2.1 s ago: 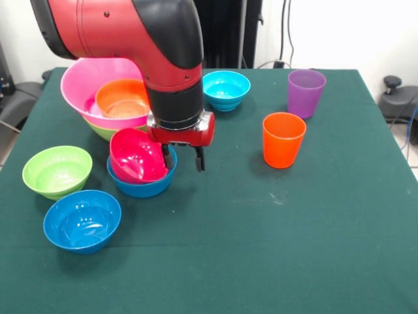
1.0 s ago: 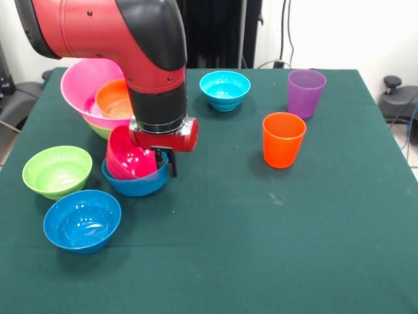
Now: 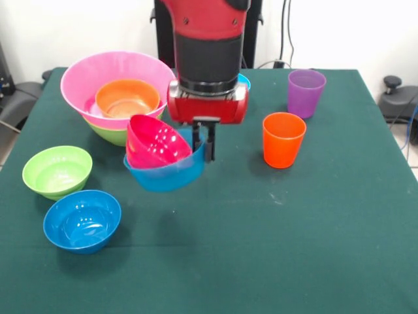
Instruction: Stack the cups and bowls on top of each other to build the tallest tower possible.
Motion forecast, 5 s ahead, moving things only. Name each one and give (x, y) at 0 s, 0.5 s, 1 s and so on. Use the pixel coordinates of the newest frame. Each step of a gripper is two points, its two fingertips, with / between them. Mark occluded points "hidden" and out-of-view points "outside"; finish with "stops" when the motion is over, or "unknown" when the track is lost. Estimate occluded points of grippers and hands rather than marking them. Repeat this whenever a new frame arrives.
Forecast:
translucent blue bowl: (165, 162) (161, 120) (137, 72) hidden hidden (104, 12) (106, 36) (118, 55) (132, 64) (141, 80) (140, 89)
small red bowl: (157, 145) (153, 98) (128, 46) hidden hidden hidden (97, 14) (110, 35) (123, 47) (126, 73) (122, 86)
gripper: (207, 159)/(207, 159) (205, 118)/(205, 118) (165, 51)/(165, 51) outside outside (141, 16)/(141, 16) (142, 39)/(142, 39) (154, 56)/(154, 56) (169, 63)/(169, 63) (169, 71)/(167, 70) (177, 75)/(156, 74)

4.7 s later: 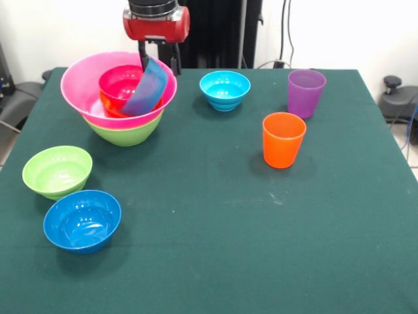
translucent blue bowl: (144, 88) (138, 90) (137, 91) (138, 95) (143, 99) (139, 100) (134, 101) (136, 96) (137, 92) (129, 79) (120, 58)
small red bowl: (124, 87) (121, 86) (121, 86) (130, 84) (138, 82) (133, 84) (129, 85) (131, 80) (132, 79) (125, 75) (113, 64)
large pink bowl: (119, 90) (119, 90) (119, 90) (123, 89) (130, 86) (131, 85) (128, 86) (131, 85) stops
large green bowl: (123, 118) (123, 118) (123, 118) (125, 116) (132, 113) (134, 111) stops
orange bowl: (131, 101) (130, 101) (130, 101) (134, 101) (140, 99) (135, 99) (130, 100) (134, 97) stops
gripper: (177, 74)/(155, 73) (177, 75)/(156, 74) (177, 79)/(156, 78) (188, 104)/(167, 104) (188, 115)/(167, 114) (171, 112)/(168, 112) (167, 112)/(167, 112) (177, 113)/(154, 112) (176, 112)/(154, 111) (166, 77)/(143, 75) (143, 36)/(122, 34)

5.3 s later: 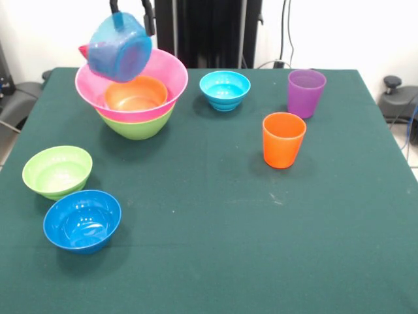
translucent blue bowl: (120, 48) (142, 81) (146, 88) stops
small red bowl: (110, 58) (128, 78) (131, 82) stops
gripper: (149, 33)/(127, 31) (144, 32)/(144, 32) (152, 33)/(152, 33) (179, 35)/(179, 35) (242, 52)/(242, 52) (311, 59)/(280, 61) (301, 83)/(268, 84) (275, 109)/(240, 109) (241, 128)/(206, 127) (206, 141)/(172, 139) (168, 162)/(136, 159)

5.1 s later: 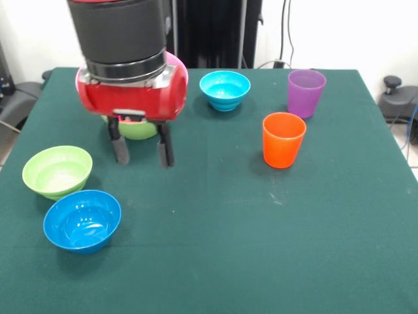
glossy dark blue bowl: (82, 222) (82, 222) (82, 222) (82, 222) (82, 222) (82, 222) (82, 222) (82, 222) (83, 221) (88, 217) (99, 210)
gripper: (161, 167)/(129, 164) (148, 195)/(116, 193) (146, 226)/(114, 224) (145, 234)/(114, 232) (149, 200)/(118, 199) (133, 185)/(103, 184) (112, 186)/(84, 183) (111, 204)/(84, 201) (129, 212)/(103, 211) (144, 216)/(120, 215) (139, 221)/(123, 221)

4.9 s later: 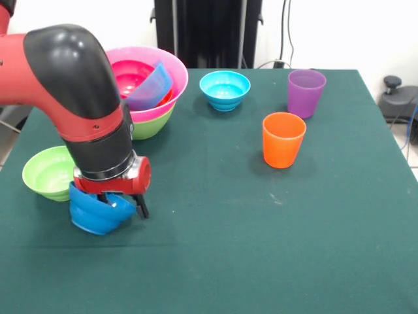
glossy dark blue bowl: (101, 208) (93, 216) (90, 226) (97, 199) (101, 161) (99, 102) (98, 46) (113, 19) (134, 22) (132, 68) (129, 79)
gripper: (143, 219)/(120, 218) (133, 227)/(124, 227) (130, 215)/(130, 215) (138, 173)/(138, 173) (143, 135)/(143, 135) (139, 73)/(139, 73) (137, 19)/(137, 19) outside (171, 7)/(171, 7) (185, 15)/(161, 13) (185, 15)/(160, 13)

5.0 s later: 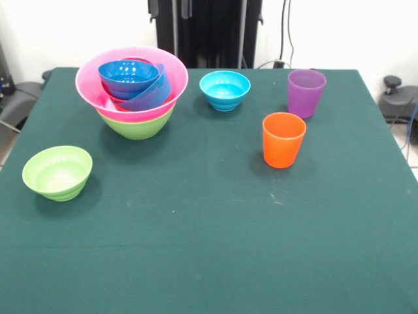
gripper: (185, 15)/(160, 13) (193, 22)/(168, 21) (222, 52)/(194, 51) (199, 92)/(169, 91) (168, 128)/(138, 127) (150, 154)/(120, 154) (121, 161)/(94, 160) (102, 173)/(80, 171) (124, 185)/(104, 184) (145, 195)/(125, 195) (145, 196)/(124, 197)

